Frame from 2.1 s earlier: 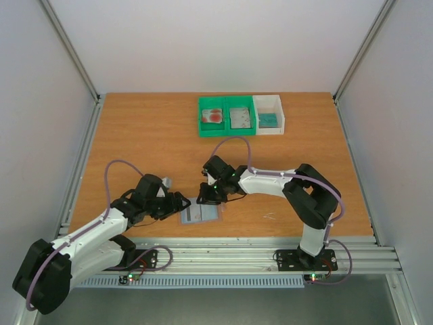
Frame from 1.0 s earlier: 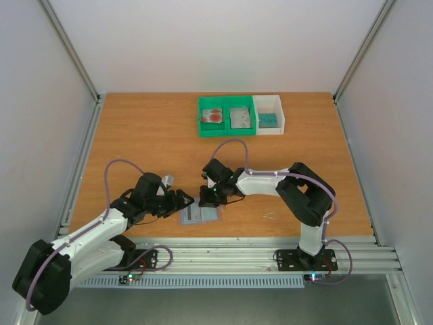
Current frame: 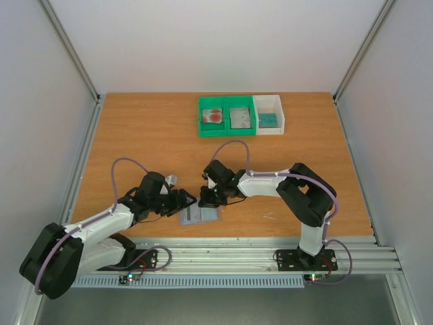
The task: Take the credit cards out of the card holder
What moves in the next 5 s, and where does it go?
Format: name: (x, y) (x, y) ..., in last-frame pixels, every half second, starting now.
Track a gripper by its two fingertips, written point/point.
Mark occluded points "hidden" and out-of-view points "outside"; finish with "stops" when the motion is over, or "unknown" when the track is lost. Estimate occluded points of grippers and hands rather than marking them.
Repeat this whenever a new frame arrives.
white floral card: (193, 211) (193, 211) (193, 211) (193, 211) (196, 210) (201, 210) (208, 209) stops
robot's left gripper: (185, 206)/(196, 201) (187, 203)/(197, 198) (185, 205)/(195, 200) (186, 205)/(195, 201) (191, 205)/(198, 201) (197, 208)/(203, 204) (201, 206)/(208, 203) (195, 206)/(202, 203) stops
robot's right gripper: (199, 207)/(199, 207) (199, 207)/(199, 207) (199, 207)/(199, 207) (199, 207)/(199, 207) (199, 208)/(201, 207) (206, 203)/(207, 202) (214, 196)/(216, 195) (213, 199)/(215, 198) (211, 204)/(213, 202) (213, 208)/(214, 207) (212, 209)/(213, 208)

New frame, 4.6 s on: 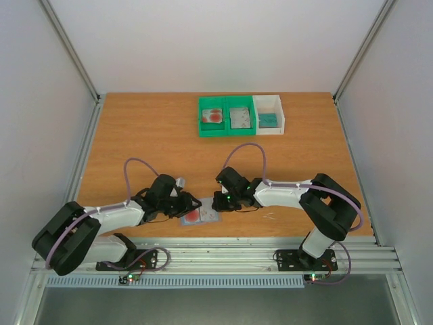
white floral card: (209, 210) (207, 210) (204, 210) (199, 209) (195, 209) (195, 204) (194, 194) (194, 194) (196, 201) (200, 209) (204, 209)
robot's left gripper: (195, 208)/(201, 205) (197, 206)/(202, 204) (200, 205)/(200, 205) (194, 204)/(194, 204) (190, 204)/(190, 204) (189, 201)/(189, 201) (186, 190)/(186, 190) (185, 184)/(185, 184) (180, 190)/(186, 187) (184, 202)/(188, 205) (191, 208)/(191, 208)
robot's right gripper: (212, 208)/(214, 208) (212, 209)/(213, 208) (212, 209)/(212, 208) (212, 208)/(213, 208) (210, 208)/(212, 207) (196, 206)/(202, 204) (194, 196)/(203, 194) (197, 194)/(198, 194) (200, 198)/(200, 198) (207, 211)/(207, 211) (211, 214)/(210, 208)

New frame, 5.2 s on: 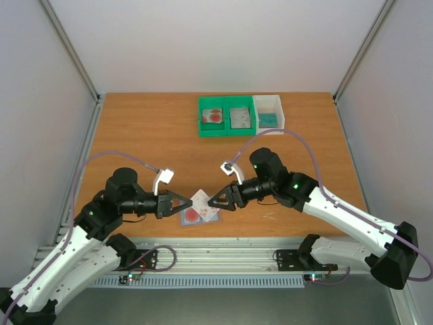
white floral card: (204, 205) (202, 176) (199, 167) (205, 159) (218, 151) (233, 135) (240, 121) (238, 114) stops
robot's left gripper: (191, 203)/(191, 203) (189, 179)/(189, 179) (187, 170)/(187, 170) (185, 168)/(185, 168) (176, 177)/(185, 171) (167, 190)/(186, 184) (170, 196)/(190, 191) (172, 197)/(192, 192) (174, 198)/(193, 192) (175, 199)/(194, 194) (176, 200)/(193, 196)
robot's right gripper: (211, 208)/(214, 197) (211, 190)/(220, 184) (203, 178)/(206, 176) (205, 173)/(205, 173) (215, 172)/(215, 172) (238, 143)/(238, 143) (247, 124)/(247, 124) (241, 116)/(241, 116) (240, 117)/(240, 117) (243, 118)/(246, 118) (243, 121)/(248, 121)

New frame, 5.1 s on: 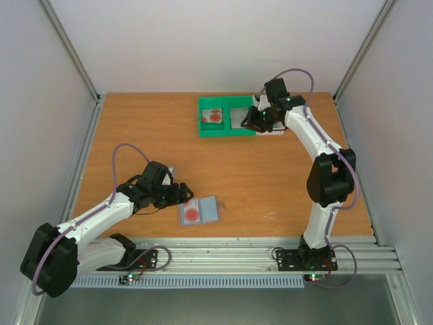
card with red circles: (191, 211) (191, 211) (191, 211) (191, 211) (191, 211) (192, 211) (192, 211) (193, 209) (198, 207) (205, 203) (209, 197)
robot's left gripper: (177, 200)/(193, 196) (178, 199)/(192, 195) (179, 203)/(188, 200) (184, 202)/(186, 201) (185, 205)/(185, 205) (183, 209)/(183, 209) (185, 209)/(185, 209) (185, 208)/(185, 208) (185, 208)/(186, 207) (182, 207)/(189, 204) (190, 200)/(199, 198)
robot's right gripper: (241, 126)/(246, 126) (230, 161)/(234, 161) (212, 192)/(216, 191) (202, 202)/(205, 201) (200, 206)/(203, 205) (198, 208)/(201, 207) (198, 209)/(199, 209) (199, 207)/(199, 207) (202, 203)/(202, 203) (209, 199)/(209, 199) (214, 193)/(214, 193)

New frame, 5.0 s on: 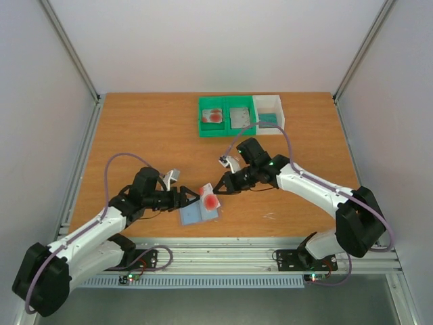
card with red circles: (209, 197) (206, 202) (206, 198) (201, 184) (197, 176) (200, 188) (205, 204) (204, 195) (201, 186) (199, 184) (203, 178)
robot's left gripper: (189, 201)/(199, 198) (200, 195)/(203, 194) (202, 191)/(202, 191) (194, 177)/(194, 177) (188, 168)/(188, 168) (190, 186)/(191, 185) (197, 199)/(197, 199) (196, 192)/(196, 192) (191, 183)/(191, 183) (190, 182)/(190, 182) (185, 186)/(189, 184)
robot's right gripper: (214, 193)/(214, 193) (211, 197)/(211, 197) (212, 195)/(214, 193) (206, 176)/(214, 177) (200, 177)/(202, 177) (202, 191)/(202, 191) (209, 205)/(209, 204) (210, 203)/(212, 197) (208, 190)/(209, 189) (210, 188)/(210, 188) (213, 185)/(213, 185)

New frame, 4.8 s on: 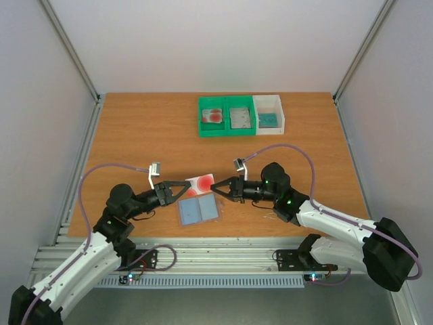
card with red circles: (200, 185) (207, 168) (218, 148) (219, 125) (214, 118) (214, 117) (213, 120) (211, 124) stops
robot's left gripper: (189, 184)/(189, 183) (176, 188)/(188, 186) (172, 193)/(188, 190) (171, 197)/(188, 193) (170, 199)/(188, 195) (169, 198)/(187, 195) (169, 201)/(188, 196) (170, 205)/(188, 200) (173, 207)/(187, 202) (176, 208)/(188, 202) (177, 209)/(189, 204)
robot's right gripper: (211, 188)/(211, 188) (217, 174)/(217, 174) (223, 151)/(223, 151) (225, 127)/(225, 127) (217, 120)/(217, 120) (213, 118)/(213, 118) (212, 118)/(215, 118) (213, 121)/(221, 121) (217, 132)/(224, 131) (218, 171)/(226, 169) (211, 191)/(218, 188)

